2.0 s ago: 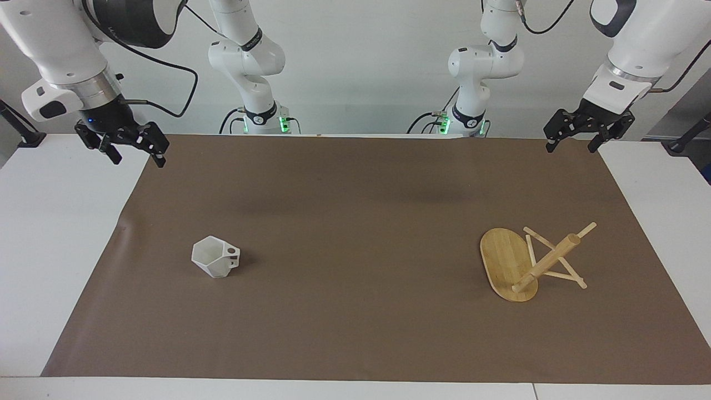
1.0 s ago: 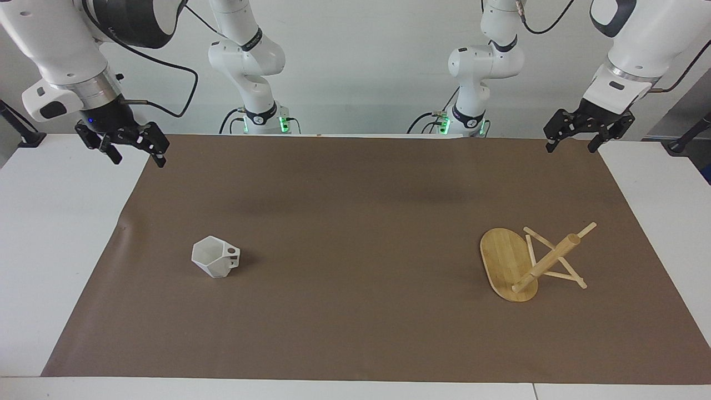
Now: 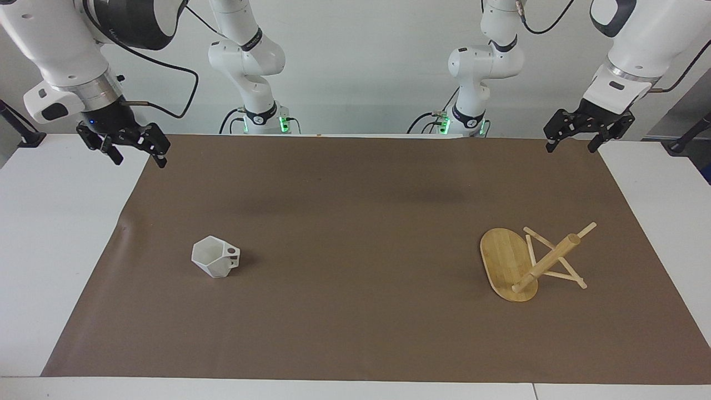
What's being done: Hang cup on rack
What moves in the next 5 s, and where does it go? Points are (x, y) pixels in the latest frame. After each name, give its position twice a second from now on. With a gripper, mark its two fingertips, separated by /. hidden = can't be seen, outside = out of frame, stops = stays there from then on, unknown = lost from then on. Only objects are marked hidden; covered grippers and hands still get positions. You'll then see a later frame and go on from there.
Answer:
robot's right gripper: (121, 162)/(162, 165) (121, 162)/(162, 165) (121, 162)/(161, 165) (123, 163)/(164, 165) (124, 163)/(164, 165) (124, 163)/(164, 165) (124, 163)/(165, 165) (124, 163)/(165, 165) (123, 163)/(164, 165) (119, 164)/(160, 167) (123, 186)/(163, 188)

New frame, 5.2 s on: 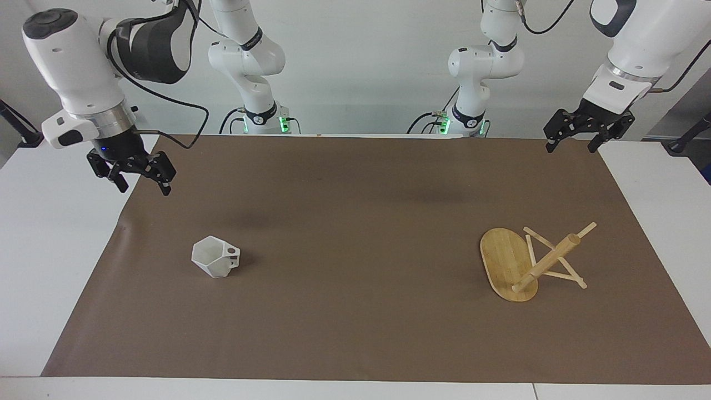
white hexagonal cup: (216, 257) (216, 257) (216, 257) (216, 257) (216, 257) (216, 257) (216, 257) (215, 257) (211, 258) (203, 251) (194, 229)
robot's right gripper: (130, 195)/(169, 198) (145, 227)/(183, 230) (170, 242)/(205, 244) (179, 249)/(212, 251) (178, 250)/(211, 253) (181, 251)/(211, 253) (189, 254)/(205, 255) (196, 255)/(199, 255) (194, 255)/(196, 256) (182, 246)/(184, 246) (171, 224)/(174, 224)

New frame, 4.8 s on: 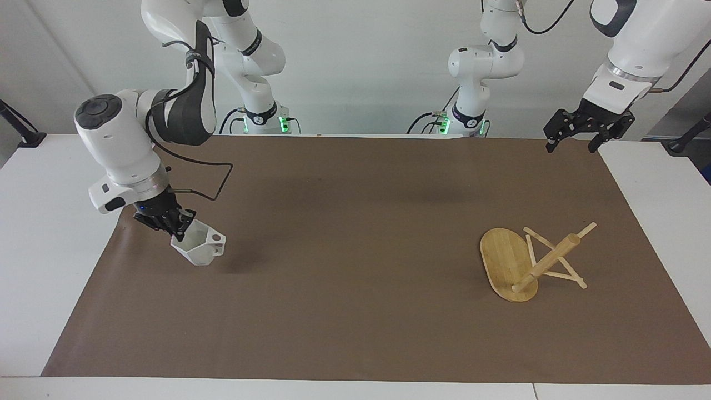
white hexagonal cup: (199, 242) (187, 212) (196, 200) (226, 195) (303, 182) (329, 177) (393, 178) (412, 170) (418, 167) stops
robot's left gripper: (552, 149)/(591, 148) (552, 149)/(591, 148) (549, 149)/(587, 148) (517, 157)/(548, 150) (490, 163)/(508, 152) (480, 177)/(481, 158) (478, 184)/(464, 156) (456, 206)/(443, 173) (440, 199)/(430, 166) (437, 194)/(428, 161) (437, 192)/(429, 158)
robot's right gripper: (177, 235)/(180, 236) (165, 207)/(168, 207) (176, 194)/(179, 194) (227, 191)/(230, 191) (285, 181)/(288, 180) (336, 178)/(338, 177) (370, 180)/(372, 179) (391, 173)/(392, 172) (396, 170)/(398, 169) stops

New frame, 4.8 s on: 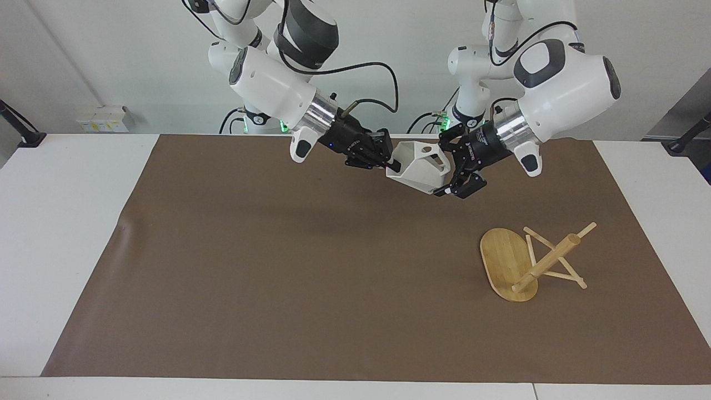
white hexagonal cup: (419, 167) (419, 167) (418, 166) (418, 165) (420, 164) (424, 169) (437, 190) (450, 205) (464, 214) (481, 220) (495, 224)
robot's left gripper: (437, 193)/(429, 160) (437, 190)/(429, 157) (434, 190)/(426, 159) (433, 188)/(426, 164) (435, 186)/(428, 161) (441, 191)/(432, 167) (458, 207)/(444, 184) (473, 216)/(455, 195) (484, 220)/(463, 202) (505, 222)/(482, 206) (515, 226)/(491, 212)
robot's right gripper: (397, 170)/(399, 169) (397, 170)/(399, 169) (397, 171)/(399, 170) (396, 171)/(398, 170) (393, 172)/(402, 167) (380, 174)/(407, 159) (361, 186)/(391, 172) (280, 213)/(313, 200) (205, 212)/(242, 205) (161, 200)/(200, 198) (153, 179)/(193, 177)

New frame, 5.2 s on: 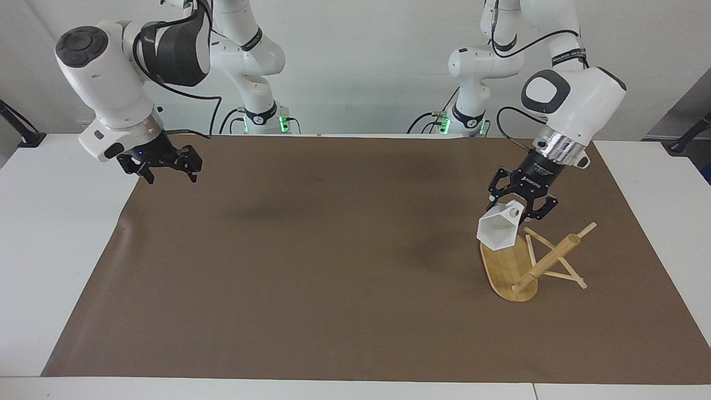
white hexagonal cup: (500, 226) (503, 234) (507, 238) (510, 239) (509, 239) (510, 239) (515, 245) (518, 248) (526, 252) stops
robot's left gripper: (516, 228)/(491, 214) (518, 235)/(493, 222) (520, 237)/(495, 225) (520, 237)/(495, 225) (519, 237)/(494, 225) (520, 237)/(495, 226) (523, 242)/(497, 232) (528, 246)/(503, 237) (532, 248)/(507, 239) stops
robot's right gripper: (149, 171)/(190, 170) (134, 163)/(175, 164) (130, 153)/(172, 155) (134, 148)/(176, 150) (134, 148)/(176, 150) (138, 149)/(179, 150) stops

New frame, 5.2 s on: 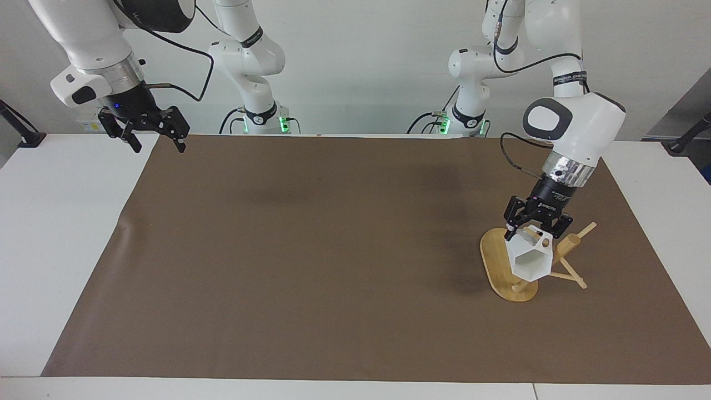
robot's left gripper: (535, 248)/(510, 240) (536, 248)/(511, 240) (545, 246)/(512, 236) (552, 236)/(515, 222) (545, 211)/(516, 186) (529, 196)/(522, 170) (523, 187)/(536, 169) (519, 175)/(549, 166) (537, 153)/(573, 151) (540, 149)/(577, 146) (541, 147)/(580, 145)

